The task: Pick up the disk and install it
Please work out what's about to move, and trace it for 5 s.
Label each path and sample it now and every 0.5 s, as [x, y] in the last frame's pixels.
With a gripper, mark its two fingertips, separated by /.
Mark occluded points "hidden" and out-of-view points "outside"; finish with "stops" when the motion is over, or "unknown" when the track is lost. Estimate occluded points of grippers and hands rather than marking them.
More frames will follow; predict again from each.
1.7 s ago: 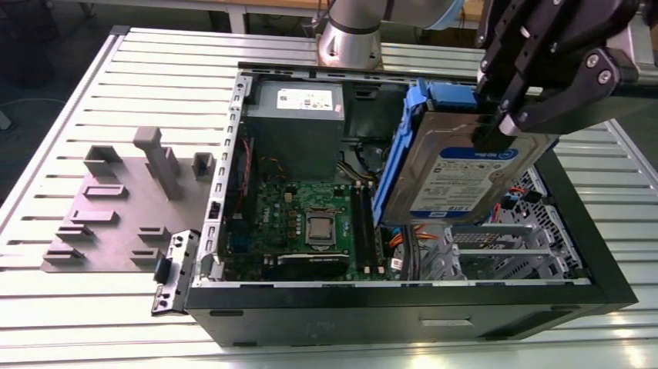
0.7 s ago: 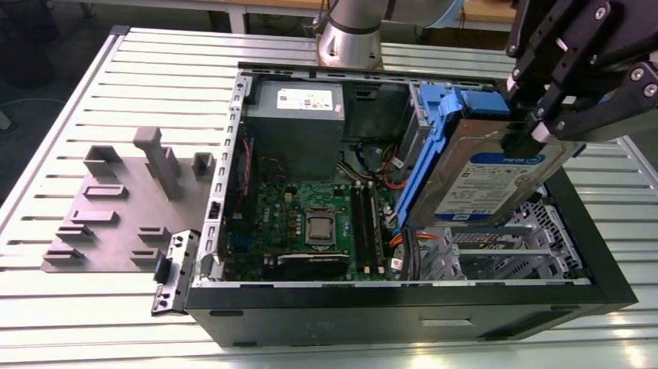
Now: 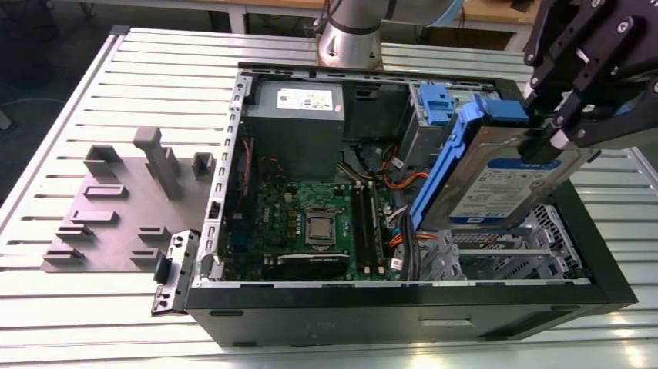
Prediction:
hard drive in blue caddy: [502, 168] [513, 171] [524, 174] [533, 177] [541, 179] [545, 181] [546, 183] [547, 185] stops
gripper: [519, 131]/[532, 155] [532, 133]/[545, 158] [545, 137]/[559, 161] [558, 141]/[572, 165] [569, 144]/[584, 168] [576, 146]/[591, 170] [575, 146]/[590, 170] [575, 147]/[590, 171] [575, 153]/[589, 177] stops

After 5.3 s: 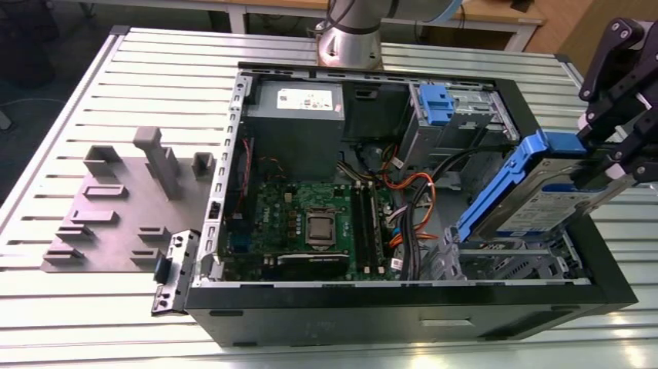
hard drive in blue caddy: [543, 190] [541, 191] [540, 193] [537, 195] [534, 197] [530, 201] [525, 205] [521, 210] [516, 215] [512, 220] [507, 224]
gripper: [572, 156]/[586, 181] [571, 158]/[585, 182] [570, 159]/[584, 183] [568, 160]/[582, 184] [564, 165]/[578, 188] [561, 169]/[574, 192] [555, 175]/[567, 198] [549, 181]/[561, 204] [543, 187]/[555, 210] [538, 192]/[549, 215] [533, 198]/[543, 220]

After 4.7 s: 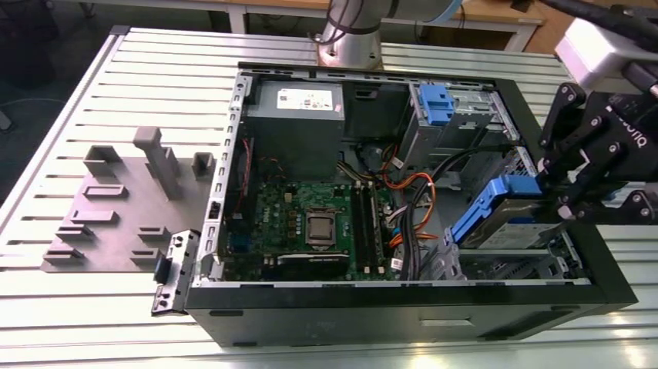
hard drive in blue caddy: [510, 221] [505, 225] [501, 229] [497, 233] [494, 237] [490, 240] [488, 243] [486, 244] [485, 246] [482, 251] [481, 254]
gripper: [536, 195]/[547, 217] [531, 200]/[541, 222] [526, 205]/[536, 227] [521, 210]/[530, 232] [516, 214]/[525, 236] [512, 219]/[520, 240] [511, 220]/[519, 241] [508, 223]/[516, 244] stops

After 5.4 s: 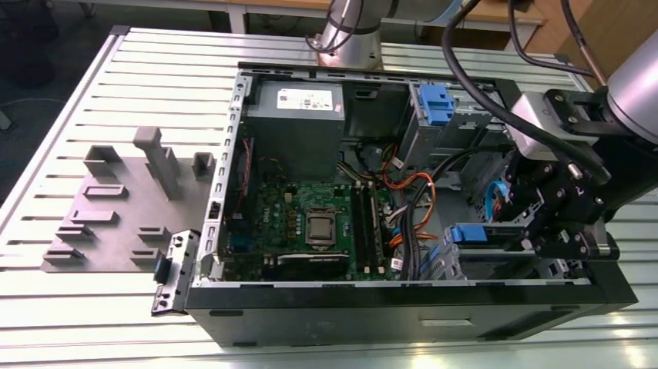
gripper: [506, 221]/[517, 249] [507, 222]/[517, 249] [508, 220]/[519, 247] [514, 214]/[525, 242] [514, 213]/[526, 241] [516, 212]/[527, 240] [516, 211]/[528, 239] [516, 211]/[528, 239] [515, 208]/[526, 236] [512, 202]/[523, 229] [509, 196]/[520, 223]

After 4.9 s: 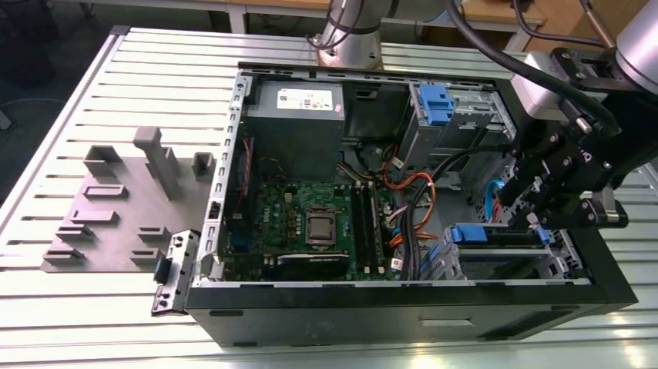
gripper: [510, 198]/[521, 224] [508, 193]/[518, 219] [508, 191]/[519, 217] [509, 190]/[520, 216] [512, 187]/[523, 213] [515, 185]/[525, 210] [514, 187]/[524, 212] stops

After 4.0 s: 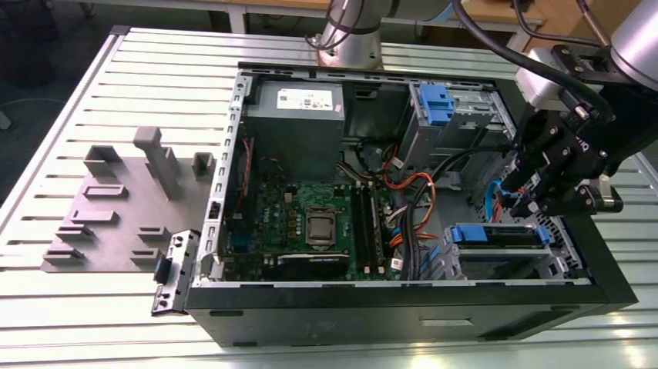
gripper: [512, 190]/[523, 214] [512, 190]/[522, 214] [512, 191]/[522, 213] [515, 198]/[518, 206] [516, 200]/[518, 205] [516, 200]/[518, 205] [518, 204]/[520, 209] [519, 210]/[522, 215] [518, 215]/[520, 220] stops

